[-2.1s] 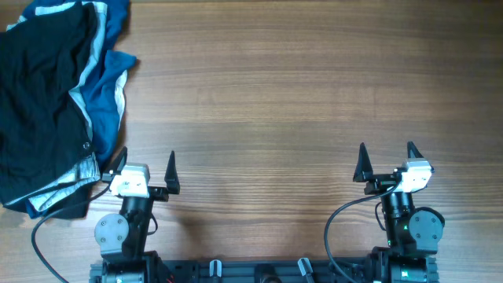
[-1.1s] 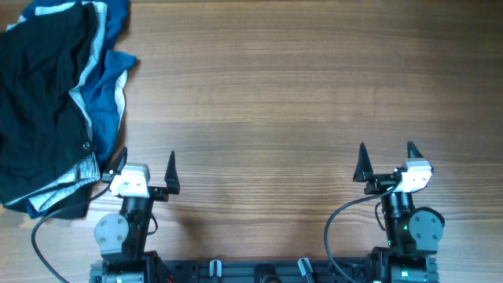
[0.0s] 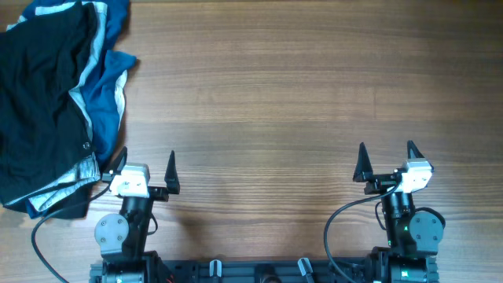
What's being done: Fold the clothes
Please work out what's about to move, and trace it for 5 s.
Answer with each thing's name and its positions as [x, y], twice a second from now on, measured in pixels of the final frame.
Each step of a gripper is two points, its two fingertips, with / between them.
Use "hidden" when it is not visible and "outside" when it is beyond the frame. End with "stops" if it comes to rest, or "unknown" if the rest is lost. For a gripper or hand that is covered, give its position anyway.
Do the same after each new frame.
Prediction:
black shorts: [39, 102] [39, 102] [39, 102] [39, 102] [39, 102] [39, 102] [39, 102] [39, 101] [43, 90] [121, 78] [224, 80]
robot's left gripper: [128, 148]/[171, 151] [132, 145]/[176, 152] [125, 129]/[169, 132] [143, 114]/[179, 112] [42, 143]/[73, 116] [55, 165]/[78, 137] [81, 159]/[110, 135] [81, 162]/[98, 149] [84, 127]/[85, 127] [229, 61]/[229, 61] [310, 74]/[316, 74]
robot's right gripper: [364, 146]/[408, 144] [361, 147]/[408, 133] [346, 85]/[385, 64] [335, 54]/[363, 52] [334, 54]/[361, 54] [332, 55]/[360, 55] [332, 57]/[360, 58] [332, 57]/[360, 58] [335, 57]/[357, 57] [387, 45]/[403, 51] [446, 52]/[463, 65]

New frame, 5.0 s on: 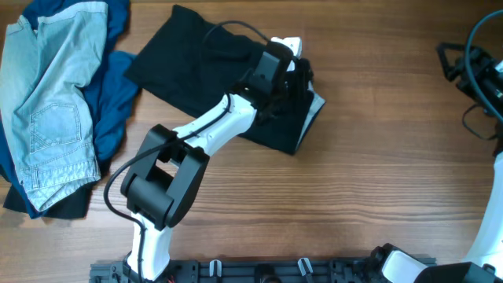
black shorts: [224, 80] [229, 80] [229, 80] [229, 80] [229, 80] [230, 80] [235, 79] [240, 79] [258, 75] [268, 76] [280, 77]
robot's left gripper: [309, 75]/[312, 75] [273, 70]/[307, 75] [166, 62]/[202, 50] [165, 67]/[203, 56] [161, 67]/[200, 56] [161, 67]/[200, 56] [161, 67]/[200, 56] [161, 67]/[200, 57] [227, 77]/[265, 88] [289, 125]/[319, 146] [315, 137]/[342, 162]
robot's right gripper: [445, 51]/[461, 64] [436, 64]/[453, 80] [338, 97]/[359, 106] [278, 141]/[298, 145] [282, 144]/[296, 147] [279, 146]/[302, 151] [286, 141]/[287, 141] [335, 59]/[335, 59] [362, 40]/[362, 40] [392, 44]/[393, 45] [397, 47]/[397, 47]

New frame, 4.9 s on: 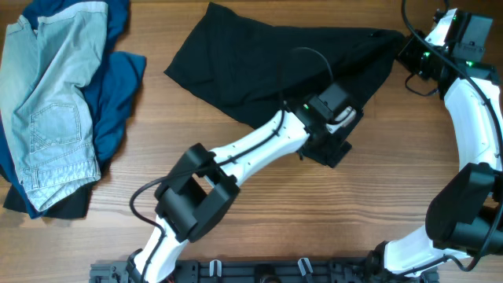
black shorts: [280, 77] [280, 77] [282, 78] [278, 61] [283, 46] [290, 92] [290, 123] [292, 161] [299, 157] [291, 126] [283, 116]
robot's left gripper: [313, 133]/[341, 157] [311, 138]/[334, 164] [320, 149]/[320, 149] [295, 109]/[295, 109] [194, 13]/[194, 13] [142, 29]/[142, 29] [151, 52]/[151, 52] [109, 121]/[109, 121] [157, 70]/[157, 70] [195, 42]/[195, 42] [179, 5]/outside
robot's right gripper: [397, 46]/[397, 46] [398, 48]/[398, 48] [398, 48]/[398, 48] [406, 48]/[406, 48] [434, 23]/[434, 24] [500, 75]/[501, 75] [469, 101]/[469, 101] [488, 168]/[488, 168] [482, 107]/[482, 108] [395, 35]/[395, 35] outside/[357, 1]

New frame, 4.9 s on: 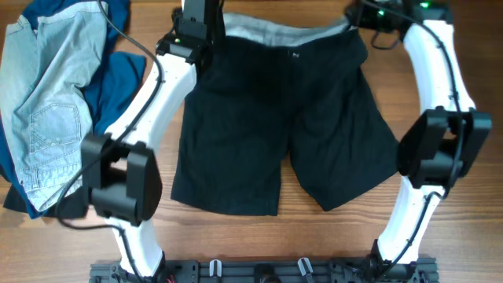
robot's left gripper: [186, 10]/[213, 6] [175, 17]/[216, 13] [149, 38]/[188, 29] [131, 47]/[169, 35] stops
robot's right gripper: [341, 6]/[361, 9] [322, 17]/[355, 22] [293, 36]/[317, 36] [286, 57]/[306, 56] [284, 64]/[299, 63] [295, 63]/[300, 62] [298, 62]/[298, 62] [293, 47]/[302, 47] [287, 62]/[301, 61] [289, 62]/[299, 62] [289, 67]/[300, 66]

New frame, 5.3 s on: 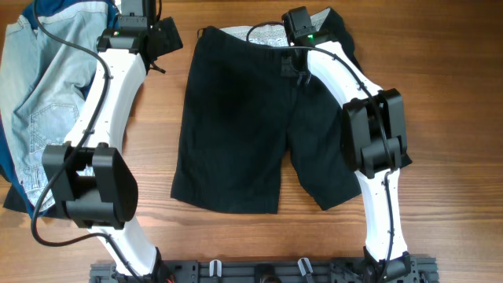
black shorts: [283, 116] [284, 108] [286, 102] [288, 99] [288, 99] [288, 99] [279, 102] [257, 111] [240, 117] stops
robot's left gripper: [132, 48]/[169, 36] [132, 48]/[169, 36] [132, 48]/[169, 36] [134, 48]/[171, 36] [161, 33]/[197, 30] [180, 42]/[211, 45] [211, 52]/[212, 52] [154, 81]/[157, 80] [130, 96]/[161, 84] [113, 60]/[153, 44] [118, 59]/[158, 45]
robot's right gripper: [295, 66]/[296, 66] [296, 46]/[296, 46] [288, 18]/[288, 18] [276, 39]/[310, 38] [321, 11]/[363, 17] [335, 19]/[375, 28] [335, 26]/[374, 35] [330, 48]/[367, 59] [303, 99]/[336, 107] [297, 126]/[329, 131] [299, 123]/[330, 130]

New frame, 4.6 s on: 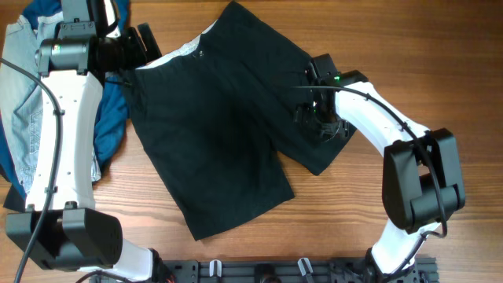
black shorts: [240, 117] [240, 117] [250, 113] [261, 108] [267, 105] [268, 105] [268, 105] [282, 101] [299, 96] stops
robot's left gripper: [116, 60]/[155, 45] [119, 59]/[158, 45] [126, 59]/[164, 45] [136, 62]/[173, 52] [129, 84]/[167, 78] [100, 89]/[136, 74] [105, 89]/[142, 74] [121, 89]/[158, 78] [134, 92]/[171, 84] [148, 109]/[185, 96] [184, 132]/[207, 111]
robot's right gripper: [299, 127]/[330, 132] [303, 113]/[332, 121] [339, 58]/[362, 71] [348, 34]/[379, 50] [335, 58]/[371, 72] [295, 128]/[322, 130] [302, 146]/[304, 146] [324, 127]/[328, 128] [344, 99]/[364, 107] [371, 98]/[398, 114] [376, 138]/[394, 158]

